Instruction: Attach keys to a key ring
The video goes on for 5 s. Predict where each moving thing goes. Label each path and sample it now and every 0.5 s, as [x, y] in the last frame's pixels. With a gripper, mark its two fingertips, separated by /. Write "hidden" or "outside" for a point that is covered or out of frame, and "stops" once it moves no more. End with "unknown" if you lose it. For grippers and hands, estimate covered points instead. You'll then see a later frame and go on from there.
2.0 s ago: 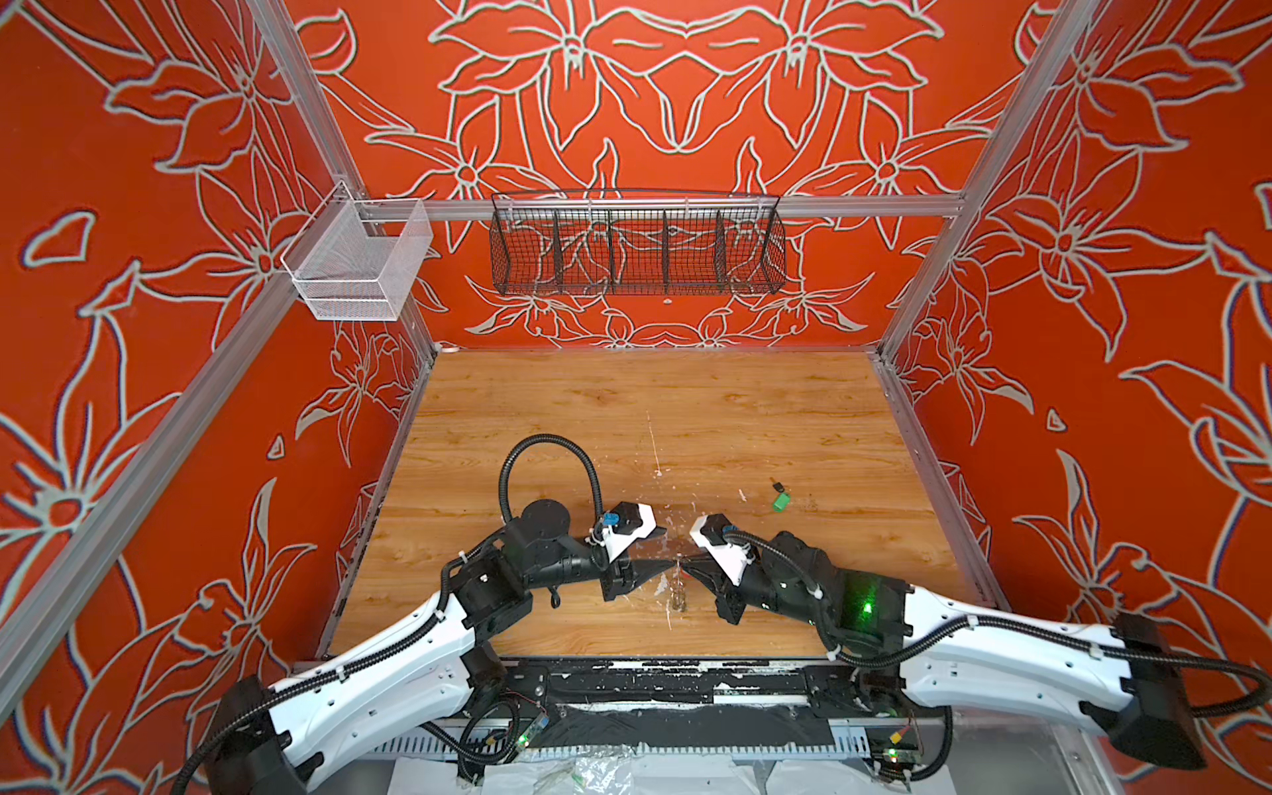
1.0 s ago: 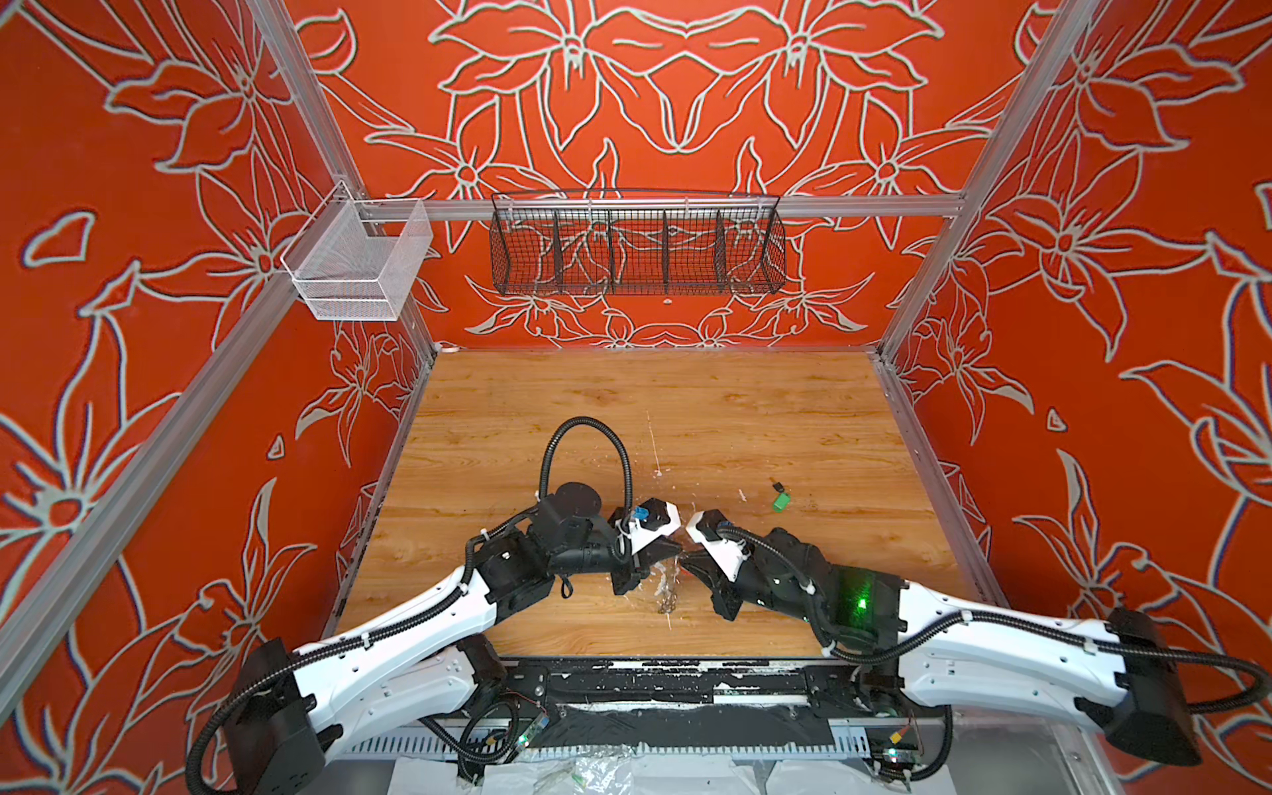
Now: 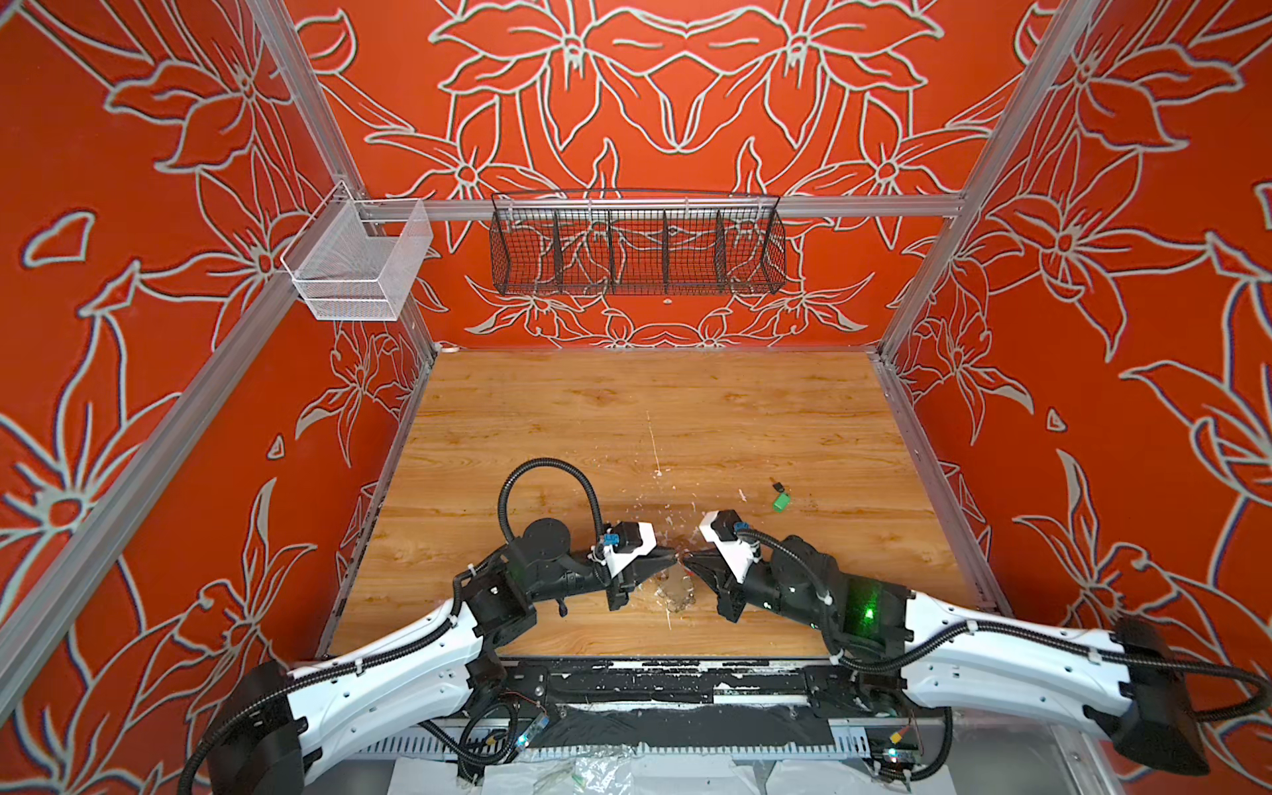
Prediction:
metal key ring plate: [674, 580] [673, 579] [672, 577] [667, 576] [655, 579] [643, 578] [645, 575] [657, 573] [665, 576] stops
key with red tag: [686, 558] [685, 561] [684, 563] [678, 564] [667, 563] [656, 562] [659, 564] [671, 565] [680, 560] stops
left gripper: [680, 556]/[676, 551] [681, 554]/[677, 548] [681, 552]/[677, 546] [673, 551]/[669, 546] [661, 553]/[658, 549] [653, 549]/[651, 543] [658, 548]/[655, 543] [668, 555]/[664, 550] [677, 558]/[673, 554] [679, 548]/[675, 544] [673, 547]/[670, 541]
right gripper: [680, 560]/[682, 555] [680, 559]/[683, 554] [680, 557]/[683, 553] [674, 556]/[677, 551] [664, 556]/[666, 551] [654, 553]/[657, 547] [656, 552]/[660, 546] [667, 553]/[671, 549] stops

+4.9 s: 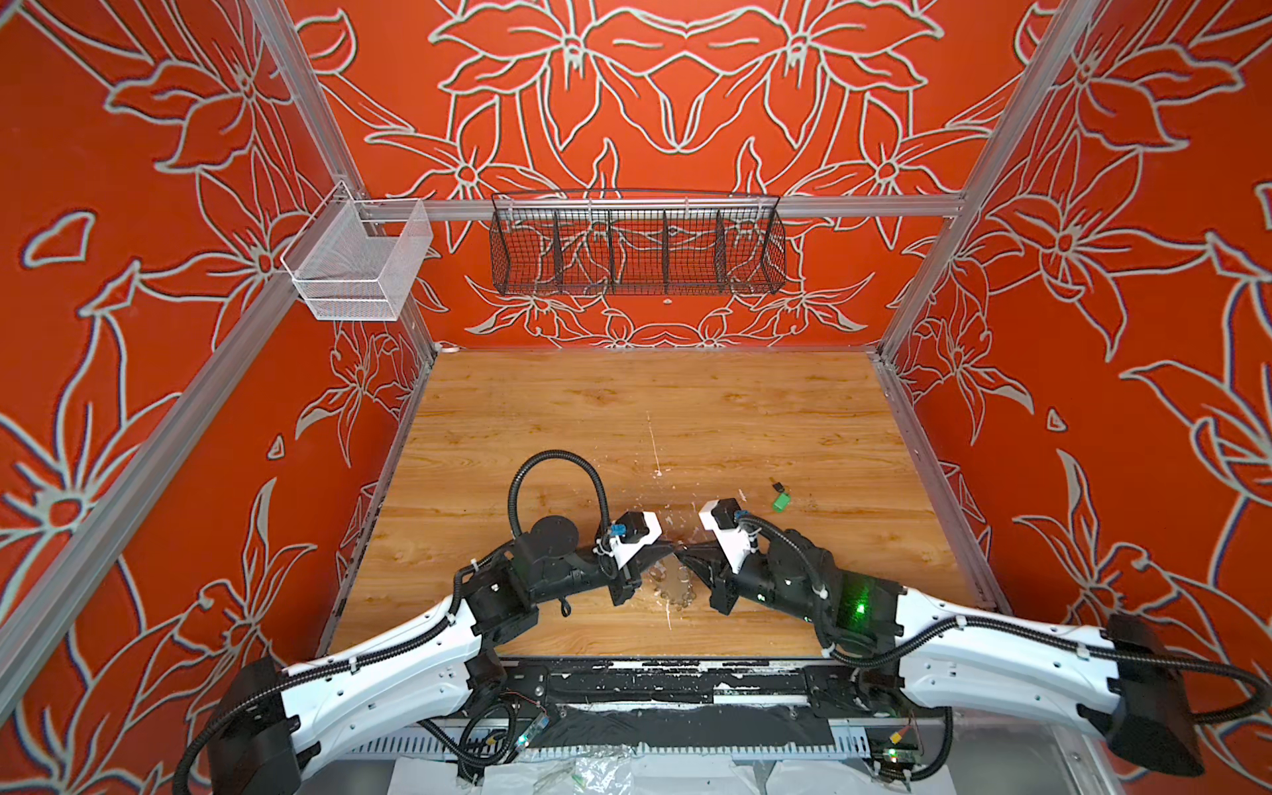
left gripper: [676, 547]/[672, 541] [663, 547]/[661, 541] [655, 545]/[653, 539] [655, 544]/[648, 530] [665, 551]/[649, 521] [683, 554]/[666, 532] stops

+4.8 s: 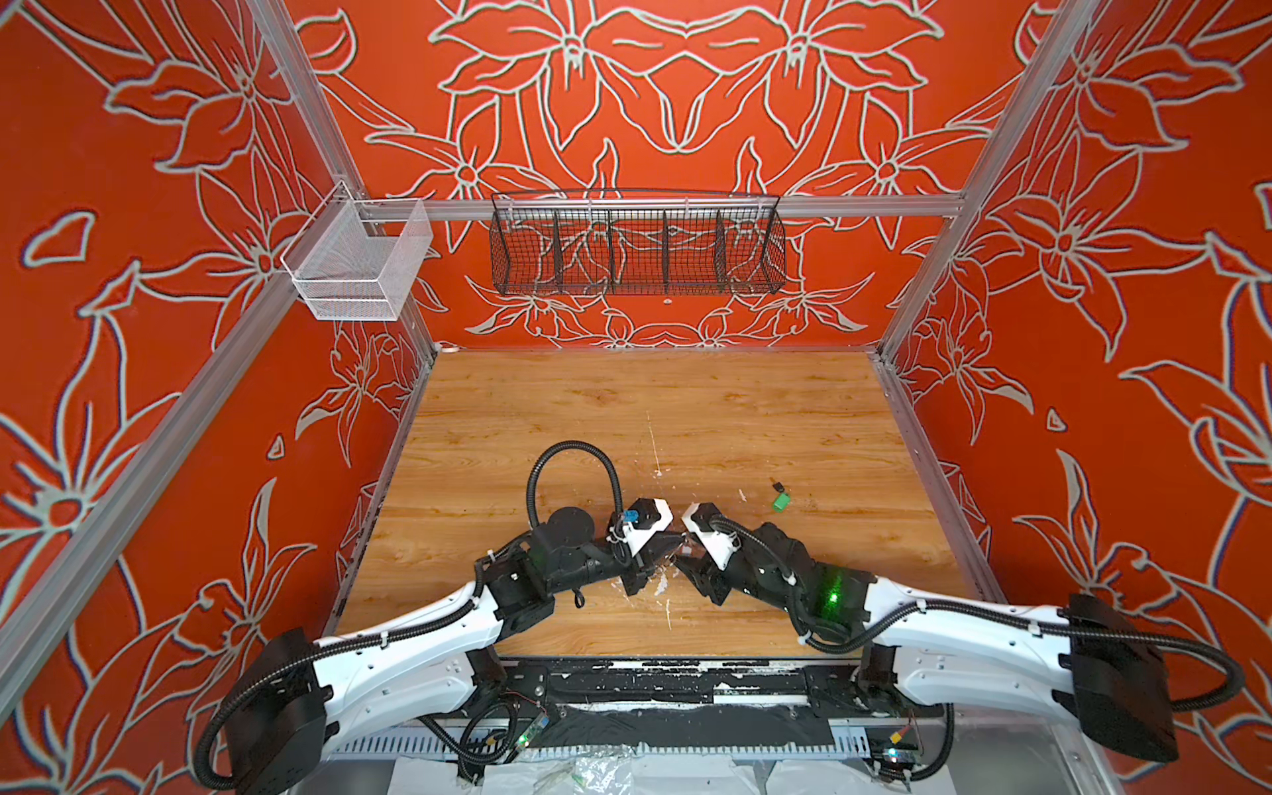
metal key ring plate: [666, 555] [670, 558] [675, 562] [685, 542] [700, 540] [719, 552] [710, 535] [693, 518] [674, 507] [652, 499] [661, 525]
left gripper: [686, 539]/[682, 533] [677, 525]/[659, 526] [668, 512]/[637, 520] [617, 475]/[592, 468] [580, 480]/[557, 466] [560, 481]/[536, 471] [563, 481]/[537, 471] [564, 488]/[539, 478] [581, 511]/[549, 494] [609, 542]/[567, 511] [627, 550]/[581, 514]
right gripper: [672, 560]/[688, 541] [683, 563]/[691, 542] [693, 566]/[695, 544] [697, 557]/[697, 541] [709, 543]/[709, 531] [718, 537]/[718, 525] [712, 528]/[712, 516] [704, 522]/[704, 510] [694, 523]/[692, 509] [680, 526]/[677, 511] [679, 526]/[678, 515]

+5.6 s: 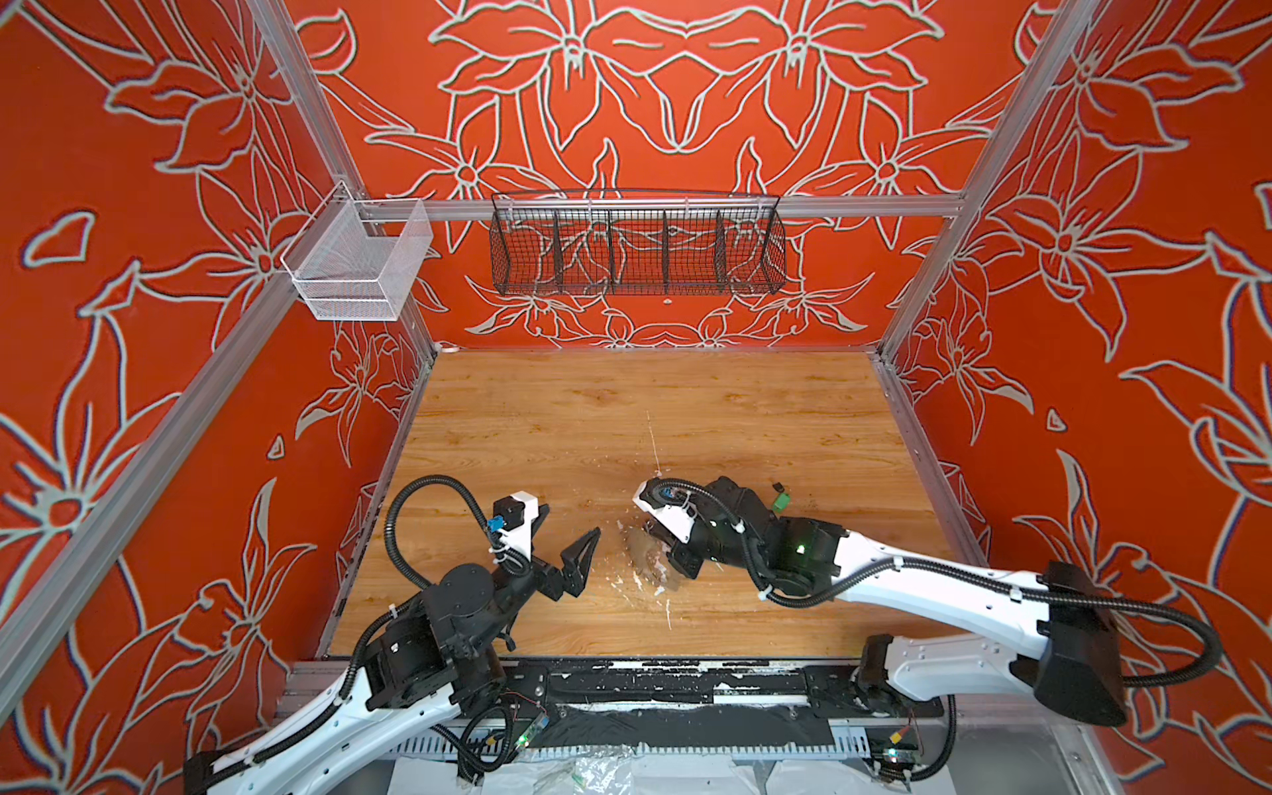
key with red tag: [652, 525] [640, 535] hidden hidden hidden hidden hidden [674, 580] hidden hidden hidden
left gripper: [598, 529]/[547, 507] [598, 527]/[546, 507] [611, 524]/[558, 505] [613, 521]/[561, 503] [616, 522]/[566, 504] [622, 528]/[576, 509] [630, 537]/[587, 516] [635, 549]/[601, 530] [636, 562]/[606, 546] [643, 565]/[614, 552] [666, 569]/[646, 555]
right gripper: [646, 529]/[650, 523] [642, 537]/[645, 529] [650, 530]/[650, 521] [657, 548]/[657, 537] [680, 577]/[675, 563] [694, 576]/[691, 563] [705, 569]/[706, 558] [704, 574]/[707, 561] [679, 581]/[681, 566] [681, 581]/[683, 567] [694, 586]/[694, 570]

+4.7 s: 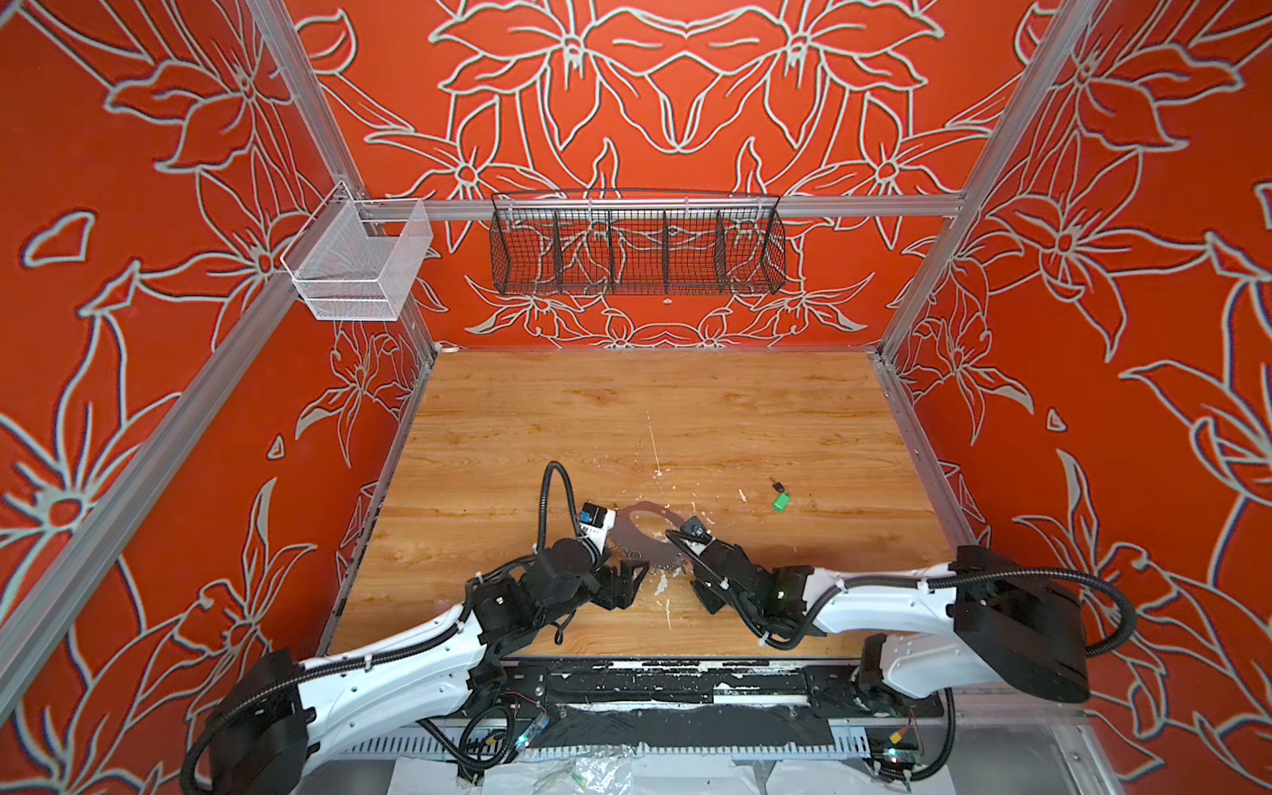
metal key ring plate: [644, 541] [648, 539] [648, 539] [648, 539] [637, 531] [642, 535] [651, 539] [658, 537] [664, 533] stops
key with red tag: hidden hidden hidden [684, 566] [681, 563] [678, 566] hidden hidden hidden [721, 552] [720, 551]
left gripper: [648, 564]/[620, 553] [678, 572]/[664, 556] [678, 572]/[666, 558] [678, 572]/[668, 560] [676, 572]/[667, 561] [672, 574]/[664, 563] [686, 564]/[678, 554] [688, 553]/[682, 545] [699, 551]/[694, 543] stops
right gripper: [690, 582]/[692, 568] [698, 588]/[696, 570] [692, 590]/[690, 572] [688, 590]/[686, 572] [690, 587]/[688, 569] [699, 587]/[699, 570] [707, 582]/[708, 566] [712, 572]/[715, 560] [740, 551]/[757, 544] [756, 539]/[781, 536] [754, 543]/[780, 540]

